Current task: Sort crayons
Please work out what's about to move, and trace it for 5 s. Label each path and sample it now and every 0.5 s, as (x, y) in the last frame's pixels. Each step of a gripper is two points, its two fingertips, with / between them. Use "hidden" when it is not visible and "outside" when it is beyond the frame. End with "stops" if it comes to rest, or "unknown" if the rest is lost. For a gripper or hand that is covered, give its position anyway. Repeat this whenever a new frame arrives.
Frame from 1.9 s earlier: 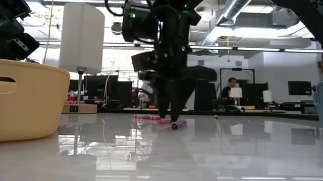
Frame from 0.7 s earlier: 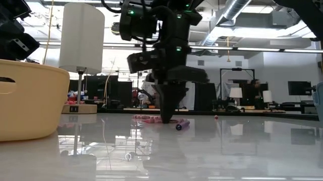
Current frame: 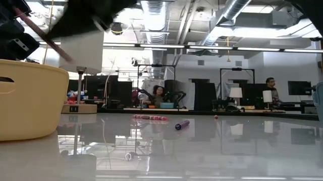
pink crayon: (43, 35) (14, 39) (5, 76) hidden hidden hidden hidden hidden hidden hidden hidden
pink crayon: (145, 117) (145, 117) (145, 117) (145, 117) (145, 117) (145, 117) (145, 117) (142, 117) (140, 117) (138, 112) (134, 99)
pink crayon: (146, 117) (146, 117) (146, 117) (146, 117) (146, 117) (146, 117) (145, 117) (136, 117) (130, 117) stops
robot's right gripper: (48, 41)/(48, 41) outside outside (2, 66)/(9, 68) (15, 55)/(23, 58) (149, 70)/(151, 69) (135, 96)/(139, 95) (135, 111)/(140, 109) (137, 122)/(142, 119) (141, 120)/(141, 120) (131, 105)/(131, 105)

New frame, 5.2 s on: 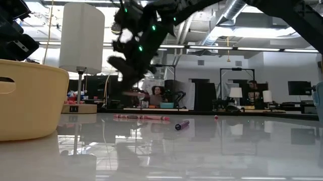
robot's right gripper: (122, 93)/(122, 93) (67, 29)/(67, 29) outside outside outside outside outside outside (110, 23)/(111, 23) (180, 53)/(182, 52) (211, 79)/(214, 78)

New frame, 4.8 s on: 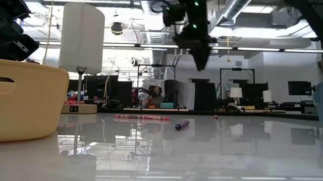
red-pink crayon: (216, 117) (216, 117) (216, 117) (216, 117) (216, 117) (216, 117) (216, 117) (216, 117) (216, 117) (218, 117) (205, 108)
robot's right gripper: (200, 70)/(203, 68) (227, 87)/(232, 86) (214, 94)/(220, 96) (211, 92)/(216, 94) (213, 93)/(219, 96) (217, 85)/(228, 88) (217, 84)/(229, 87) (213, 96)/(227, 98) (211, 119)/(225, 120) (218, 123)/(221, 123) (218, 122)/(218, 122)

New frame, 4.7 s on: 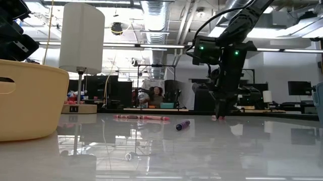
red-pink crayon: (218, 117) (196, 102) (173, 87) hidden hidden hidden hidden hidden hidden hidden hidden
robot's right gripper: (220, 124)/(220, 124) (211, 118)/(211, 118) (184, 99)/(184, 99) (136, 51)/(136, 51) (119, 4)/(119, 5) outside outside outside outside outside outside

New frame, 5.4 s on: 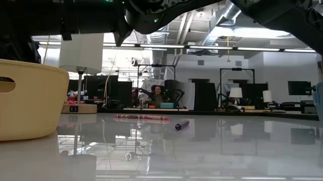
pink crayon: (155, 118) (155, 118) (155, 118) (155, 118) (155, 118) (152, 118) (149, 118) (148, 118) (148, 118) (150, 116) (144, 96)
pink crayon: (129, 117) (129, 117) (129, 117) (129, 117) (129, 117) (129, 117) (129, 117) (129, 117) (128, 117) (127, 117) (122, 117)
robot's right gripper: outside outside outside (108, 66)/(112, 66) (154, 99)/(159, 96) (161, 118)/(166, 113) (157, 114)/(164, 111) (146, 113)/(156, 110) (149, 127)/(159, 124) (155, 129)/(157, 128) (149, 97)/(149, 97)

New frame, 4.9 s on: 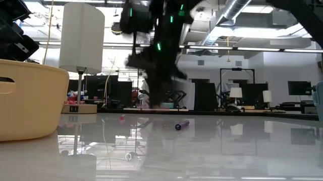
pink crayon: (156, 107) (92, 50) (31, 4) (10, 40) (1, 55) (2, 57) (3, 58) hidden hidden hidden hidden
robot's right gripper: (155, 110)/(155, 110) (108, 65)/(108, 65) outside outside outside outside outside outside (5, 30)/(15, 37) (90, 47)/(93, 50) (127, 77)/(131, 76)

